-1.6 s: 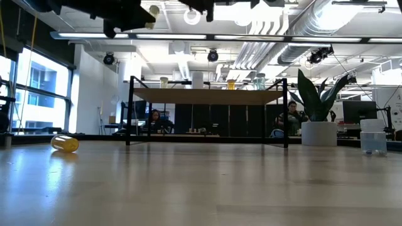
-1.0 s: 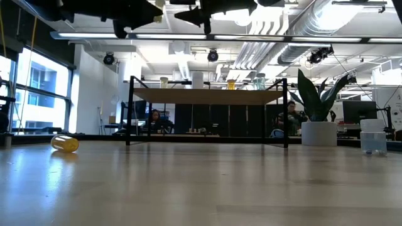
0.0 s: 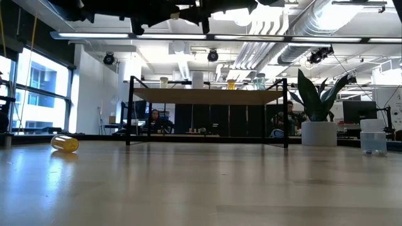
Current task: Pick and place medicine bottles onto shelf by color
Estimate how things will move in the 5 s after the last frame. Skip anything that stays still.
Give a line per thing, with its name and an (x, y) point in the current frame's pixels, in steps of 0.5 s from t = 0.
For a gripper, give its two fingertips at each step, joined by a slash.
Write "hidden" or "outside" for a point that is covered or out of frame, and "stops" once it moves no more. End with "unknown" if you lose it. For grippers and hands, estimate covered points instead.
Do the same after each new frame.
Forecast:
pale yellow pill bottle: (173, 6) (173, 6) (173, 6) (177, 15) (186, 33) (189, 30) (189, 22) (189, 15) (188, 12) (187, 9) (187, 8)
robot's left gripper: (176, 13)/(179, 9) (175, 14)/(178, 10) (176, 20)/(180, 16) (173, 34)/(178, 26) (159, 32)/(161, 21) (159, 23)/(160, 6) (167, 26)/(170, 4) (177, 23)/outside (178, 22)/outside (177, 17)/outside (182, 19)/outside
robot's right gripper: (169, 2)/(172, 13) (170, 5)/(171, 11) (170, 7)/(171, 12) (171, 12)/(173, 17) (181, 33)/(182, 39) (184, 32)/(184, 39) (184, 15)/(184, 24) (185, 12)/(185, 22) (186, 8)/(186, 20) (181, 2)/(182, 15) outside/(182, 12)

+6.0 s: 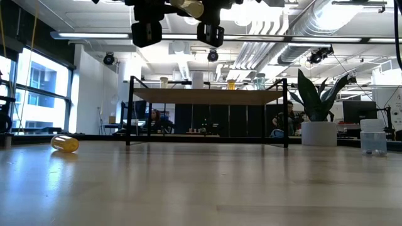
pale yellow pill bottle: (187, 6) (185, 8) (179, 30) (173, 48) (160, 54) (149, 55) (155, 67) (157, 72) (158, 78) (159, 81) (160, 81)
robot's left gripper: (181, 10)/outside (180, 12)/outside (175, 32)/(177, 19) (169, 47)/(172, 37) (157, 53)/(160, 47) (146, 52)/(150, 49) (153, 62)/(157, 59) (157, 74)/(160, 72) (156, 78)/(160, 76) stops
robot's right gripper: outside/(181, 12) (182, 0)/(183, 24) (193, 5)/(194, 28) (198, 10)/(199, 28) (201, 22)/(203, 37) (204, 36)/(208, 48) (204, 40)/(209, 52) stops

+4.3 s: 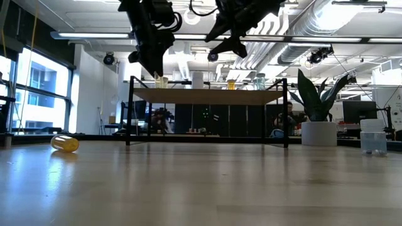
robot's left gripper: (156, 78)/(160, 76) (157, 78)/(161, 76) (157, 78)/(162, 76) (157, 78)/(163, 76) (161, 71)/(166, 69) (163, 47)/(167, 44) (154, 47)/(157, 42) (150, 27)/(152, 18) (157, 11)/(158, 0) stops
robot's right gripper: (206, 42)/(210, 53) (206, 42)/(210, 53) (206, 42)/(210, 53) (206, 42)/(210, 53) (206, 42)/(211, 53) (205, 42)/(211, 53) (204, 29)/(209, 42) (220, 7)/(225, 19) (261, 19)/(267, 28) (305, 46)/(312, 54) (367, 39)/(373, 50)

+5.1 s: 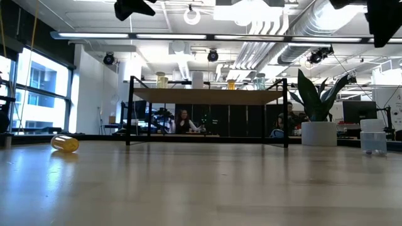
amber pill bottle: hidden hidden hidden hidden hidden hidden hidden hidden hidden (313, 72) (257, 45)
robot's left gripper: (154, 14)/(155, 3) (150, 12)/outside (150, 8)/outside (150, 7)/outside (148, 8)/outside (148, 8)/outside (148, 8)/outside (148, 8)/outside (148, 9)/outside (150, 20)/(151, 8) (148, 30)/(151, 21)
robot's right gripper: (375, 36)/(381, 48) outside outside outside outside outside outside outside outside (340, 70)/(346, 76) (249, 35)/(255, 42)

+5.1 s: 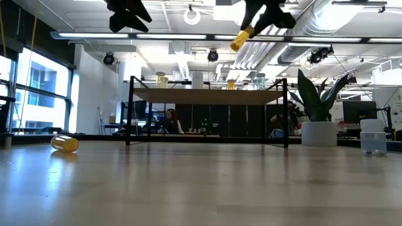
amber pill bottle: (242, 38) (240, 52) (238, 65) (236, 77) (235, 81) stops
robot's left gripper: (148, 31)/(150, 22) (142, 36)/(144, 28) stops
robot's right gripper: (243, 32)/(249, 38) (231, 26)/(236, 30) (236, 53)/(240, 55) (234, 74)/(237, 75) (233, 77)/(235, 78) (234, 78)/(236, 79) (233, 78)/(235, 79) (234, 78)/(235, 79) (233, 78)/(236, 79) (234, 78)/(237, 79) (232, 61)/(236, 63)

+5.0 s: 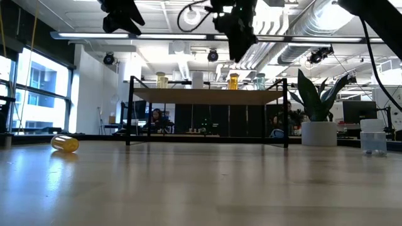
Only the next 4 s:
robot's left gripper: (141, 34)/(144, 26) (131, 25)/(133, 15) (132, 25)/(133, 16) (132, 25)/(134, 17) (132, 25)/(134, 17) stops
robot's right gripper: (232, 61)/(236, 63) (243, 26)/(247, 30) (280, 32)/(288, 37) (315, 54)/(329, 58) (347, 74)/(361, 75) (358, 81)/(374, 84) (349, 83)/(372, 88) (350, 100)/(376, 101) (355, 114)/(384, 112)

